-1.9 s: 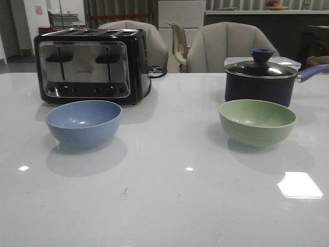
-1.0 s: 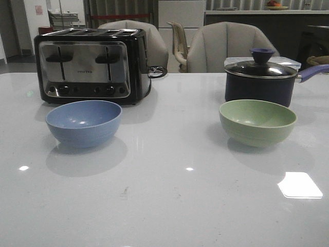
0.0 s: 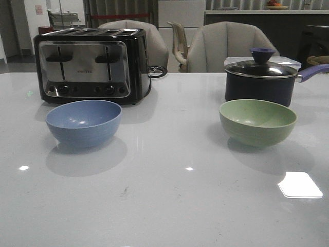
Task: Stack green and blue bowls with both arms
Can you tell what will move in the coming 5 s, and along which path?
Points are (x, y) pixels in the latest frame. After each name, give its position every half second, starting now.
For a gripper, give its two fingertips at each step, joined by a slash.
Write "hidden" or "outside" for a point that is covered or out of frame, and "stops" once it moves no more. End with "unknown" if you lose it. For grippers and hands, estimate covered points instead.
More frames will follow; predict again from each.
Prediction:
green bowl: (258, 123) (258, 123) (256, 121) (218, 137) (179, 152) (157, 161) stops
robot's left gripper: outside outside outside outside outside outside outside outside outside (7, 96)/(38, 99) (47, 117)/(72, 120)
robot's right gripper: outside (286, 111)/(319, 116) (281, 128)/(292, 130) (253, 116)/(264, 117) (189, 153)/(199, 152) (172, 143)/(196, 140) (222, 85)/(249, 79) (313, 138)/outside (314, 125)/outside stops

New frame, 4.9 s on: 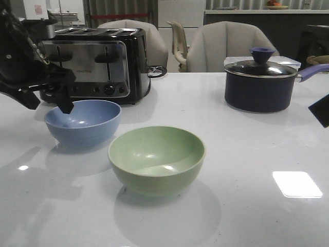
blue bowl: (84, 123) (84, 123) (107, 101) (132, 90) (155, 122) (154, 143) stops
robot's left gripper: (44, 114)/(69, 117) (55, 126)/(72, 128) (59, 101)/(66, 101) (109, 83)/(116, 84) (133, 121)/(140, 123) (124, 89)/(148, 92) outside outside outside outside outside
robot's right gripper: (313, 124)/outside (313, 124)/outside (313, 124)/outside (313, 124)/outside (313, 124)/outside (313, 124)/outside (313, 124)/outside (313, 124)/outside (314, 124)/outside (323, 120)/outside (323, 120)/outside

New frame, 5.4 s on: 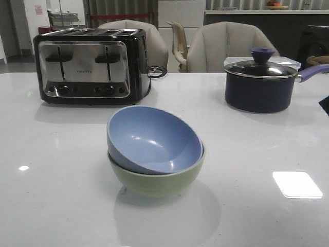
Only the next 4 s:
robot's right gripper: (323, 120)/outside (323, 120)/outside (323, 120)/outside (323, 120)/outside (323, 120)/outside outside outside outside outside

